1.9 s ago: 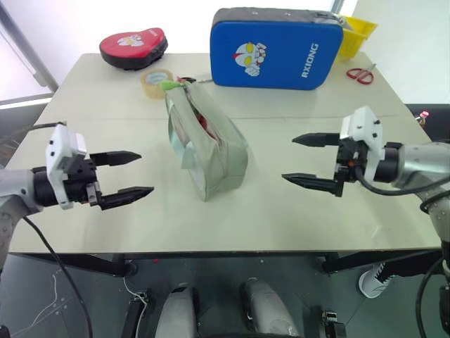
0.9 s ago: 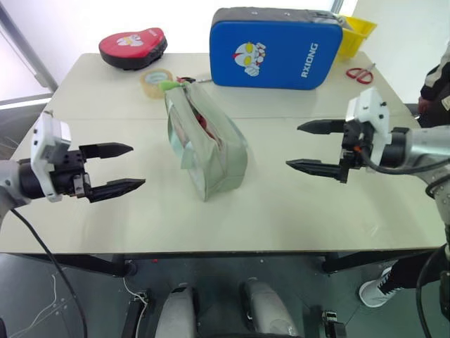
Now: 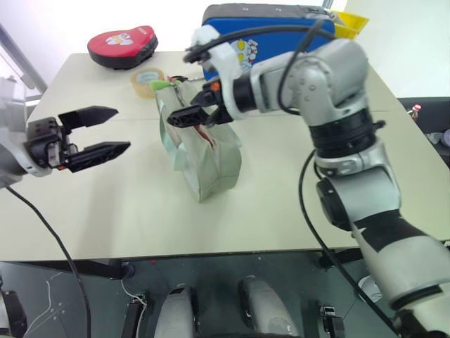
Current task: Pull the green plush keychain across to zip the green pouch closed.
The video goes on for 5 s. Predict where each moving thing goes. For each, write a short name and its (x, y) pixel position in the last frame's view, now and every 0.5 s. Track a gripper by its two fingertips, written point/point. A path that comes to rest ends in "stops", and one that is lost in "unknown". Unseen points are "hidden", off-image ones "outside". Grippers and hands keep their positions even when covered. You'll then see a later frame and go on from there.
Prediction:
green zippered pouch: (199, 142) (199, 142) (210, 123) (217, 141) (223, 158) (226, 165) (226, 165) (226, 165) (224, 163) stops
green plush keychain: (160, 85) (157, 86) (162, 59) (160, 100) (158, 140) (157, 156) (157, 156) (157, 156) (157, 157) (156, 157) (154, 148)
left gripper: (118, 111)/(131, 144) (109, 108)/(124, 139) (111, 108)/(127, 139) (116, 110)/(131, 141) (120, 113)/(135, 144) (126, 115)/(140, 146) (128, 121)/(140, 151) (125, 134)/(138, 164) (131, 133)/(143, 163) (134, 132)/(146, 163) (139, 132)/(147, 151)
right gripper: (190, 103)/(167, 120) (175, 123)/(167, 128) (212, 95)/(207, 99) (220, 118)/(217, 124) (228, 141)/(226, 149) (230, 150)/(230, 163) (229, 142)/(234, 178) (236, 128)/(243, 175) (261, 141)/(262, 166) (281, 151)/(277, 158) (282, 154)/(276, 163)

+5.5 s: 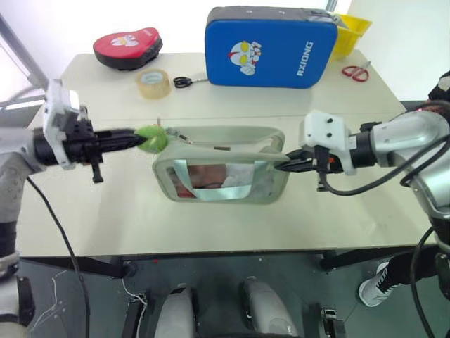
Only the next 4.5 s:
green plush keychain: (152, 139) (185, 130) (202, 138) (201, 139) (202, 138) (212, 140) (262, 152) (311, 164) (302, 173) (293, 183)
left gripper: (144, 132)/(148, 139) (168, 118)/(173, 142) (160, 123)/(168, 154) (167, 151)/(170, 158) (169, 150)/(173, 157) (171, 149)/(175, 157) (169, 151)/(174, 159) (168, 154)/(172, 161) (166, 153)/(171, 161) (141, 130)/(153, 158)
right gripper: (282, 156)/(274, 167) (281, 156)/(272, 166) (280, 156)/(271, 166) (270, 152)/(262, 165) (225, 127)/(221, 156) (209, 126)/(207, 148) (260, 140)/(258, 155) (311, 155)/(308, 161) (325, 125)/(310, 150) (310, 126)/(298, 159)

